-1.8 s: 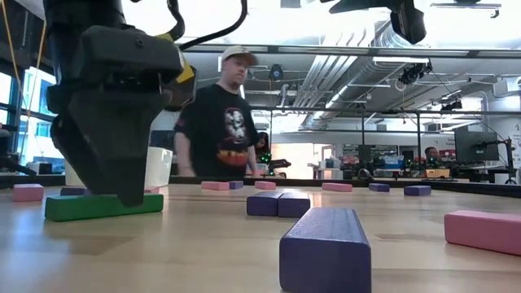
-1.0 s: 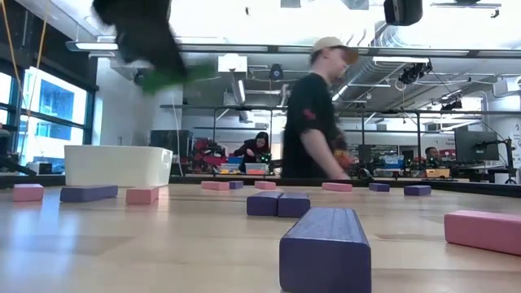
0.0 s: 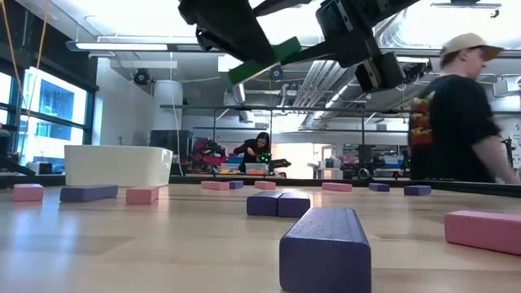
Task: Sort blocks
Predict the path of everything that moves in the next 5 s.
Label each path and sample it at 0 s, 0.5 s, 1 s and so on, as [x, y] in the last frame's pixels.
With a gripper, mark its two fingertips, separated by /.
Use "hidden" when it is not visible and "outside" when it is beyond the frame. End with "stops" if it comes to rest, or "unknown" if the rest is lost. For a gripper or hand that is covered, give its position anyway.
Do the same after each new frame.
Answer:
green block: [265, 61] [266, 62] [307, 56] hidden hidden hidden hidden hidden hidden hidden hidden
purple block: [418, 190] [418, 190] [418, 190] [418, 190] [418, 190] [418, 190] [418, 190] [418, 190] [418, 190] [418, 190] [415, 177]
robot's left gripper: [270, 65]/[271, 62] [271, 63]/[272, 60] [199, 51]/[192, 24] [192, 16]/outside [207, 3]/outside outside outside outside [238, 42]/[246, 29] [233, 65]/[239, 53] [227, 68]/[227, 52]
robot's right gripper: [264, 30]/[281, 64] [277, 64]/[279, 66] [324, 58]/[324, 58] outside outside outside [432, 65]/[465, 89] [409, 154]/[438, 156] [406, 179]/[432, 182] [408, 197]/[435, 200] [414, 183]/[416, 183]

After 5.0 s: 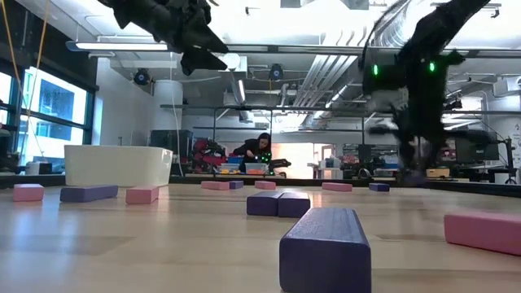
purple block: [415, 177] [289, 82] [239, 36] [225, 15] [218, 8] [201, 29] [184, 50] hidden hidden hidden hidden
robot's left gripper: [227, 68]/[227, 52] [220, 46]/[220, 26] [201, 53]/[196, 26] [208, 18]/[181, 20] [232, 10]/[206, 18] [227, 12]/[224, 13] [202, 43]/[199, 44] outside outside [22, 54]/outside [120, 151]/[93, 149]
robot's right gripper: [414, 183]/[416, 183] [287, 92]/[287, 92] [224, 45]/[224, 45] [222, 18]/[222, 18] [221, 14]/[221, 15] [222, 12]/[222, 14] outside/[239, 11] [243, 16]/[252, 52] [244, 26]/[253, 61] outside/[252, 10] outside

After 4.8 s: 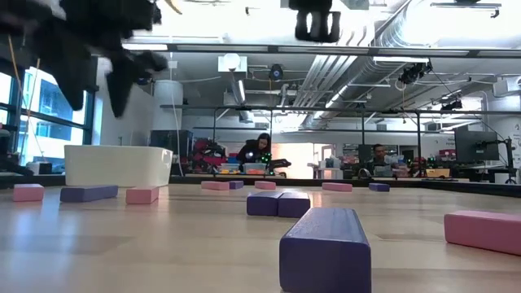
robot's left gripper: [118, 118]/[82, 112] [100, 153]/[108, 152] [98, 165]/[124, 167] [82, 202]/[108, 210] [104, 200]/[109, 202] [68, 51]/[67, 44] outside outside [40, 145]/outside [20, 197]/outside [87, 197]/[6, 200]
robot's right gripper: outside outside outside/[261, 8] outside/[270, 13] outside/[273, 18] outside/[264, 33] [250, 3]/[260, 43] [250, 3]/[260, 43] [253, 8]/[264, 48] [256, 18]/[268, 55] [257, 20]/[269, 57]

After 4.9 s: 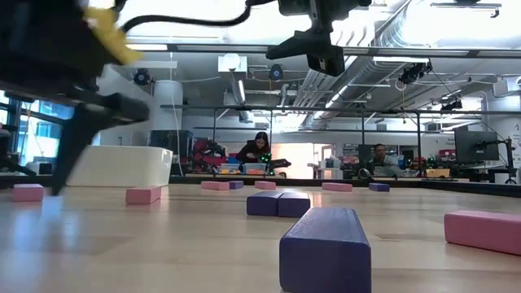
robot's left gripper: [59, 198]/outside [118, 162]/[67, 156] [79, 189]/[1, 190] [77, 221]/outside [24, 73]/[21, 71] [64, 48]/[62, 46] outside outside outside outside [144, 149]/[153, 115]
robot's right gripper: [257, 20]/[269, 57] [257, 20]/[269, 57] [258, 22]/[270, 58] [258, 22]/[270, 58] [260, 23]/[270, 59] [260, 23]/[270, 59] [260, 24]/[271, 60] [261, 25]/[271, 60] [261, 25]/[271, 61] [262, 26]/[271, 62] [265, 30]/[275, 65]

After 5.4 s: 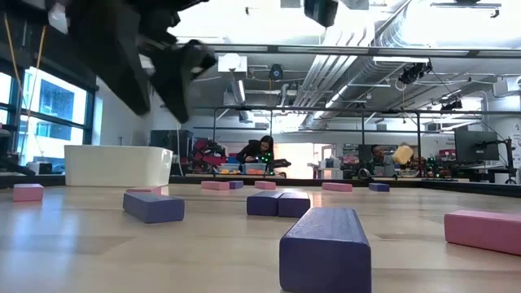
purple block: [153, 207] [153, 207] [164, 206] hidden hidden hidden hidden hidden hidden hidden hidden
purple block: [265, 203] [265, 203] [265, 203] [265, 203] [265, 203] [265, 203] [265, 203] [265, 203] [265, 203] [250, 204] [165, 201]
robot's left gripper: [187, 120]/[153, 113] [186, 166]/[135, 163] [182, 220]/[134, 224] [138, 180]/[130, 179] outside outside [32, 65]/outside [272, 115]/[272, 111] [280, 165]/[280, 165] [261, 208]/[261, 208] [163, 182]/[163, 182]

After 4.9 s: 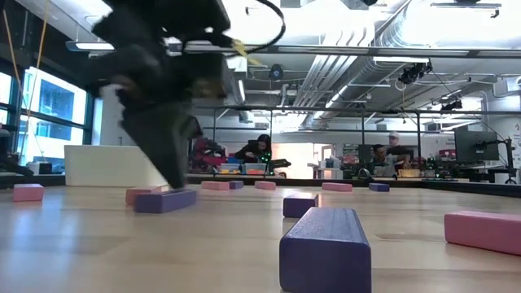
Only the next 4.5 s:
robot's left gripper: [181, 187]/[181, 187] [204, 110]/[204, 110] [206, 162]/[215, 152] [169, 170]/[190, 153] [161, 173]/[161, 172] [155, 171]/[154, 171] [130, 120]/[130, 120] [139, 34]/[139, 34] [119, 17]/[119, 17] [112, 23]/[112, 23]
robot's right gripper: outside outside outside outside outside outside/[308, 6] [257, 71]/[268, 85] [180, 156]/[180, 156] [195, 191]/[196, 191] [218, 188]/[218, 188]

